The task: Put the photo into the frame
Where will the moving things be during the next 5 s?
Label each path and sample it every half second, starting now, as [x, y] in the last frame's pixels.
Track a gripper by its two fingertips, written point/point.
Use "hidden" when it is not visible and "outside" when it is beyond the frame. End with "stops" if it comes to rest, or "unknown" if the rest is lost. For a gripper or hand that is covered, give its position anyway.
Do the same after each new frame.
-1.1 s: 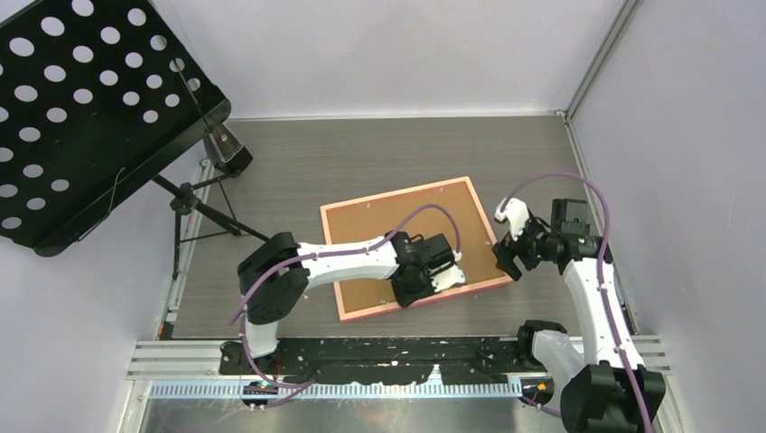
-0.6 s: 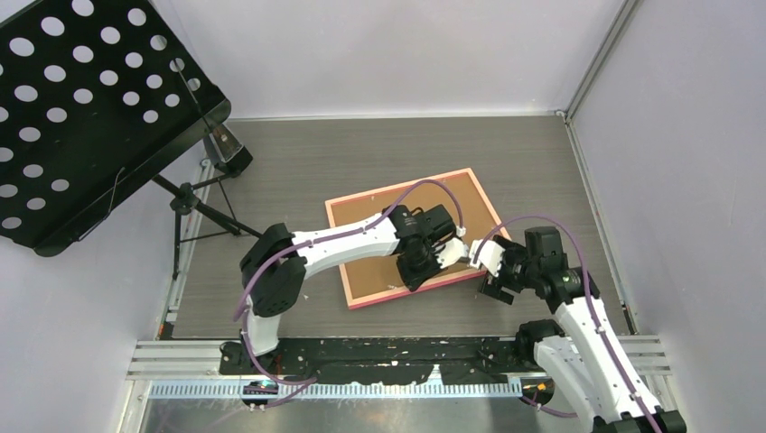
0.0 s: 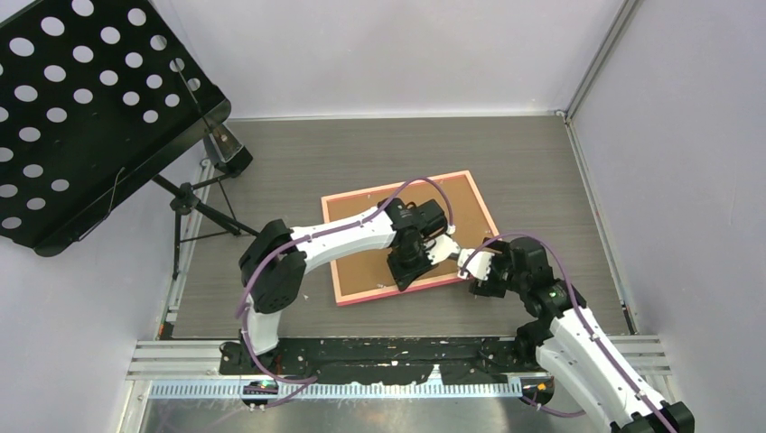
pink picture frame with sunset photo: [408, 232] [409, 229] [413, 224] [422, 213] [416, 194] [427, 183] [438, 181] [451, 170] [471, 159] [478, 165] [456, 192]
robot's left gripper: [404, 288]/[404, 289] [409, 287]/[410, 288] [413, 281]/[413, 282] [402, 223]/[416, 252] [352, 141]/[382, 176] [344, 149]/[374, 182] [341, 157]/[371, 190] [344, 159]/[373, 192] [348, 166]/[376, 199] [356, 171]/[382, 203] [365, 178]/[390, 209]
robot's right gripper: [483, 278]/[492, 248] [485, 279]/[492, 252] [490, 256]/[492, 246] [496, 244]/[499, 234] [489, 222]/[494, 211] [482, 202]/[488, 194] [482, 199]/[489, 192] [495, 180]/[502, 175] [519, 162]/[526, 160] [537, 174]/[543, 174] [521, 213]/[523, 216]

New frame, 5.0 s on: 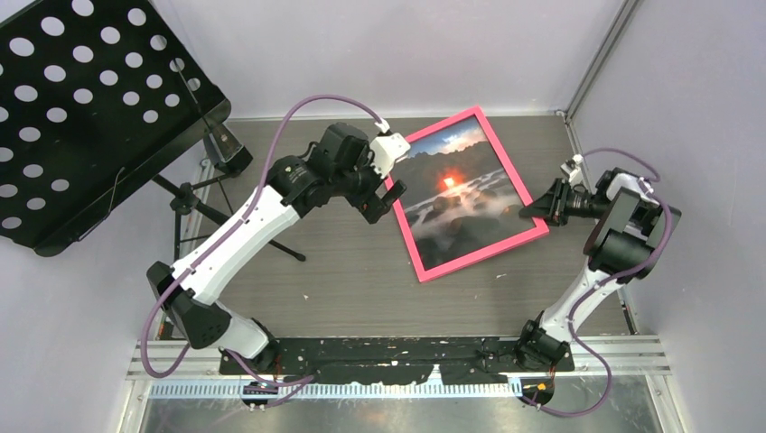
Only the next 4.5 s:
pink picture frame with sunset photo: [456, 191] [456, 199] [460, 204] [457, 208] [457, 208] [456, 208] [444, 208] [431, 211] stops
robot's left gripper: [365, 178]/[390, 209] [371, 177]/[396, 206] [374, 178]/[398, 207] [374, 179]/[398, 208] [373, 182]/[397, 211] [355, 197]/[380, 225] [342, 189]/[369, 215] [326, 188]/[355, 210] [313, 193]/[345, 210] [299, 190]/[333, 204]
robot's right gripper: [521, 212]/[523, 215] [519, 225]/[520, 228] [522, 231]/[527, 236] [528, 236]/[542, 243] [519, 219]/[537, 221] [504, 217]/[522, 217] [490, 225]/[506, 224] [478, 238]/[494, 237] [489, 208]/[514, 202] [511, 199]/[548, 190]

